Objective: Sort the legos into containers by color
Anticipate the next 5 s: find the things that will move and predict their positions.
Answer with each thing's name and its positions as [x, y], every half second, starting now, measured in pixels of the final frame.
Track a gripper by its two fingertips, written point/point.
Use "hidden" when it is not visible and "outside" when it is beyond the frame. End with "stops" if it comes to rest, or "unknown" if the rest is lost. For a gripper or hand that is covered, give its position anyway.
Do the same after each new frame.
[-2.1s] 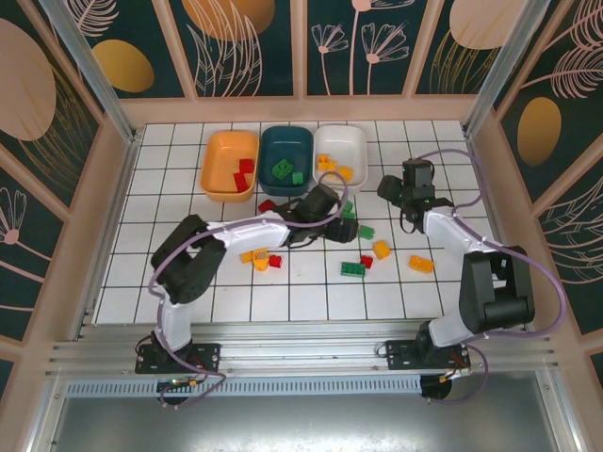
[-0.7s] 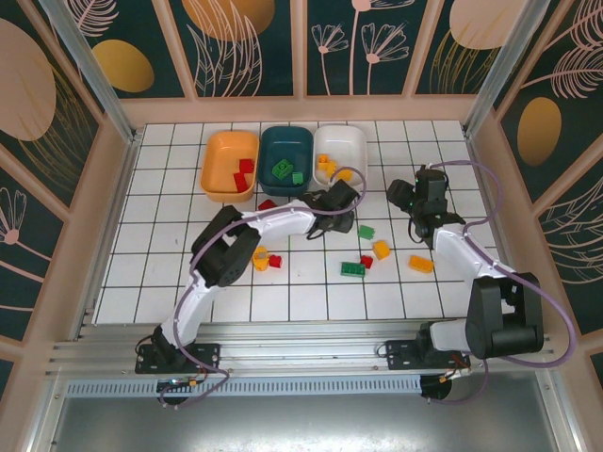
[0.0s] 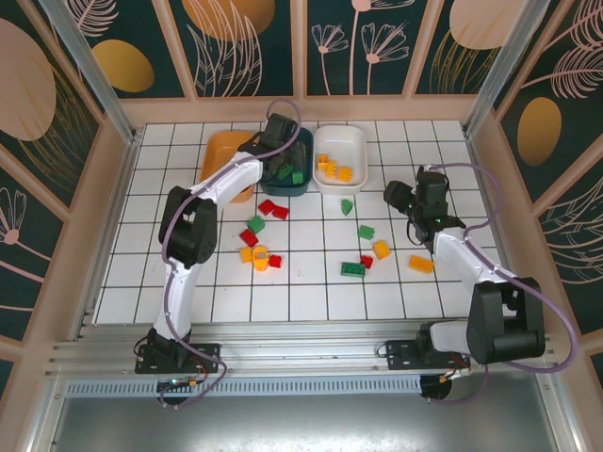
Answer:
red brick: [249, 237] [249, 237] [249, 237] [249, 238] [249, 239] hidden hidden hidden hidden hidden [234, 167]
robot's left gripper: [285, 153]/[298, 152] [279, 161]/[300, 160] [242, 196]/[262, 192] [243, 230]/[257, 227] [239, 239]/[255, 235] [240, 236]/[250, 234] [233, 224]/[241, 223] [223, 171]/[232, 169] [222, 166]/[241, 159] [226, 201]/[248, 190] [242, 210]/[263, 201]
robot's right gripper: [392, 188]/[410, 196] [386, 189]/[404, 197] [362, 196]/[381, 200] [356, 202]/[374, 206] [355, 203]/[374, 206] [356, 204]/[375, 207] [356, 204]/[375, 207] [356, 204]/[375, 207] [359, 205]/[379, 208] [374, 223]/[395, 230] [374, 243]/[394, 249]

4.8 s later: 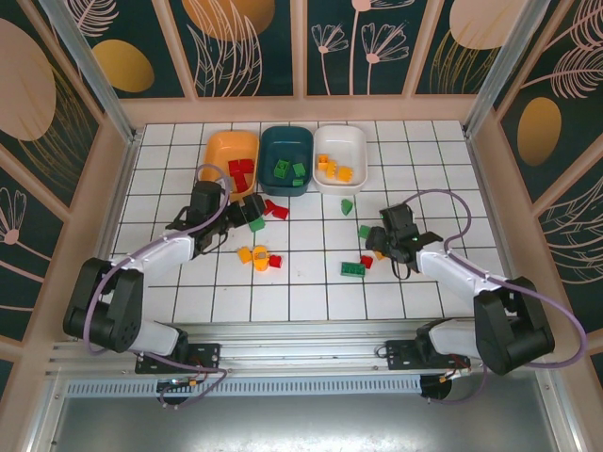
square yellow brick: [381, 250] [385, 252] [387, 252] [387, 251] hidden [331, 167] stops
robot's left gripper: [239, 213]/[261, 203] [245, 209]/[266, 200] [245, 208]/[266, 199] [242, 208]/[265, 198] [217, 209]/[242, 197] [225, 219]/[247, 209] [243, 221]/[265, 215] [248, 221]/[262, 219] [251, 200]/[263, 198] [283, 160]/[295, 158] [288, 161]/[306, 159]
robot's right gripper: [374, 239]/[395, 246] [375, 247]/[395, 253] [386, 244]/[398, 248] [380, 218]/[389, 221] [340, 159]/[349, 161] [332, 158]/[351, 161] [345, 188]/[364, 190] [350, 198]/[369, 201] [357, 199]/[376, 202] [368, 201]/[385, 207] [366, 201]/[383, 207]

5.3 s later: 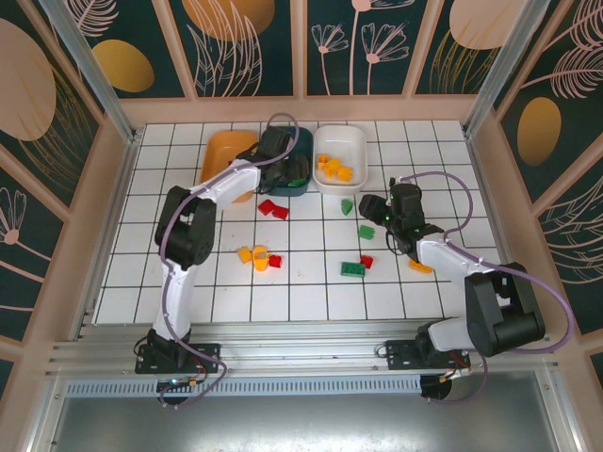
red brick: [267, 206] [267, 206] [267, 206] hidden hidden hidden [260, 235] hidden hidden hidden hidden
red brick: [280, 213] [280, 213] [280, 213] [281, 213] [281, 218] [279, 226] stops
robot's left gripper: [282, 170]/[301, 169] [243, 221]/[267, 217] [244, 209]/[265, 208] [251, 203]/[270, 205] [261, 204]/[276, 205] [253, 230]/[269, 228] [250, 224]/[269, 223] [247, 235]/[264, 235] [254, 221]/[263, 222] [221, 159]/[230, 157] [224, 168]/[239, 162]
robot's right gripper: [366, 201]/[383, 207] [363, 203]/[379, 208] [362, 203]/[379, 208] [362, 203]/[379, 208] [362, 204]/[379, 210] [362, 204]/[379, 210] [360, 206]/[378, 211] [360, 206]/[377, 211] [360, 206]/[377, 211] [365, 201]/[382, 207] [397, 211]/[413, 223]

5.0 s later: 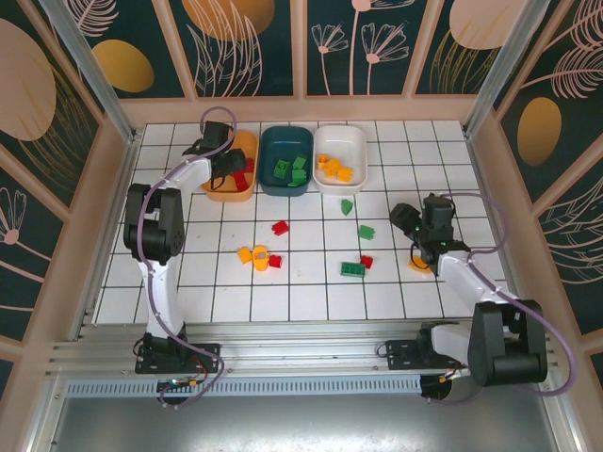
long yellow brick: [421, 264] [410, 254] [400, 244] [391, 236] hidden hidden hidden hidden hidden hidden hidden
robot's left gripper: [224, 168]/[239, 162] [218, 180]/[244, 169] [243, 209]/[267, 200] [243, 201]/[268, 191] [246, 202]/[270, 193] [249, 204]/[273, 196] [251, 204]/[275, 195] [253, 201]/[277, 192] [257, 201]/[281, 193] stops
robot's right gripper: [397, 211]/[414, 224] [416, 233]/[437, 254] [408, 248]/[426, 269] [380, 223]/[397, 240] [379, 219]/[395, 226] [380, 234]/[399, 238] [383, 227]/[401, 231] [398, 225]/[416, 231] [390, 219]/[411, 225] [389, 221]/[410, 226] [399, 219]/[408, 221]

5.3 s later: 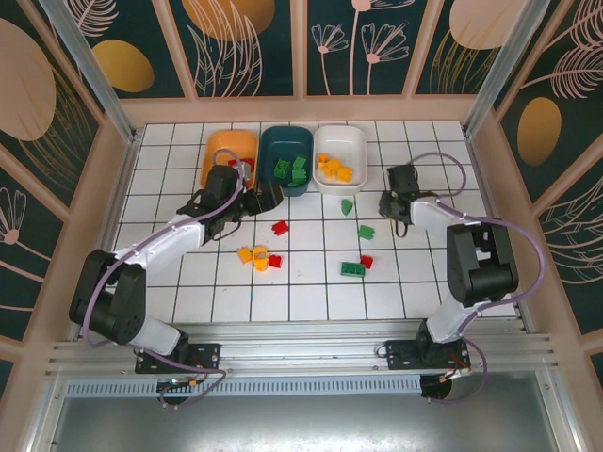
long yellow brick: [391, 215] hidden hidden [346, 167] [346, 167] [346, 167] [346, 167] [346, 167] [346, 167] hidden hidden
rounded yellow printed brick: [260, 258] [260, 258] [260, 258] [260, 258] [260, 258] [262, 258] [263, 258] [281, 228] [320, 181] [340, 175] [334, 179]
robot's left gripper: [253, 202]/[278, 193] [234, 230]/[262, 222] [244, 241]/[269, 239] [249, 249]/[271, 248] [255, 252]/[269, 251] [257, 253]/[276, 252] [258, 253]/[275, 253] [267, 241]/[278, 241] [324, 163]/[335, 164] [338, 168]/[348, 170] [322, 163]/[350, 168]
robot's right gripper: [388, 206]/[397, 209] [343, 157]/[352, 158] [339, 156]/[358, 158] [347, 187]/[366, 189] [358, 185]/[378, 187] [364, 188]/[383, 191] [366, 188]/[385, 191] [367, 188]/[387, 191] [377, 194]/[396, 199] [387, 191]/[405, 198] [367, 201]/[387, 206]

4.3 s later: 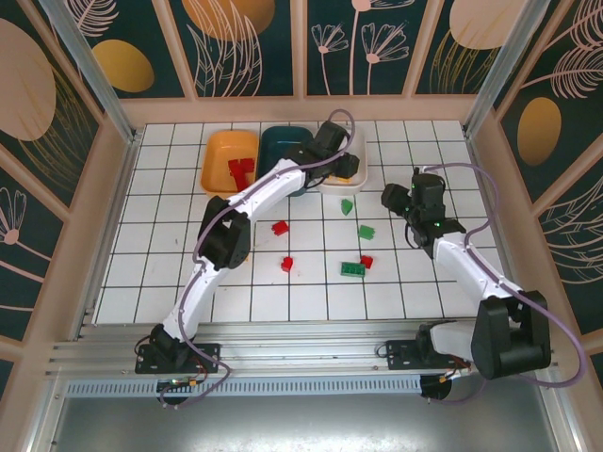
curved green brick: [347, 206] [347, 206] [347, 206] hidden hidden hidden [285, 181] stops
robot's left gripper: [341, 162]/[351, 164] [328, 161]/[353, 166] [283, 163]/[313, 163] [229, 208]/[260, 201] [226, 210]/[257, 203] [213, 226]/[238, 212] [229, 235]/[248, 220] [238, 223]/[259, 212] [275, 228]/[299, 224] stops
robot's right gripper: [390, 191]/[408, 198] [375, 195]/[394, 201] [352, 199]/[372, 201] [338, 197]/[354, 198] [335, 203]/[344, 203] [302, 189]/[311, 188] [283, 171]/[293, 170] [302, 178]/[321, 176] [348, 234]/[372, 237] [354, 232]/[378, 237] [356, 234]/[375, 238]

